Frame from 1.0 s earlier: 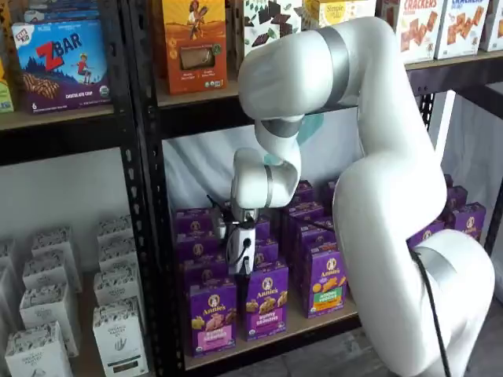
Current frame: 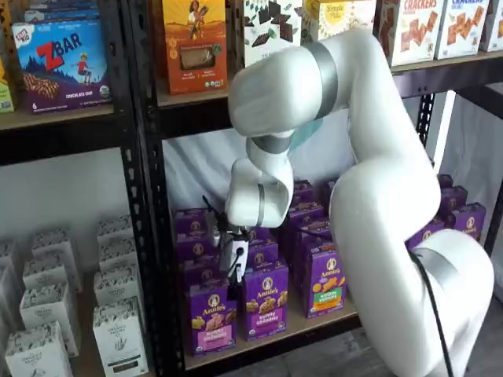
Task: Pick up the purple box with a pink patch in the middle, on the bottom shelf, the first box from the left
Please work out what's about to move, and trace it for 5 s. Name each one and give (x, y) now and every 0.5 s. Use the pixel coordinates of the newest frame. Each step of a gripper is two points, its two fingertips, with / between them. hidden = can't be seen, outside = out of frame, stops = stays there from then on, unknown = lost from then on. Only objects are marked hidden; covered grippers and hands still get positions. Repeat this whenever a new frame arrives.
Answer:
purple box with pink patch: (211, 317) (211, 317) (211, 317) (211, 317) (212, 318) (212, 318) (212, 319) (212, 319) (214, 319) (220, 322) (230, 324)
robot gripper: (233, 299)/(228, 285) (233, 302)/(227, 287) (231, 313)/(225, 297) (229, 317)/(223, 301) (227, 318)/(221, 304) (225, 317)/(220, 304) (223, 316)/(220, 305) (223, 314)/(219, 305) (224, 313)/(221, 303) (230, 314)/(227, 304) (240, 313)/(237, 303)

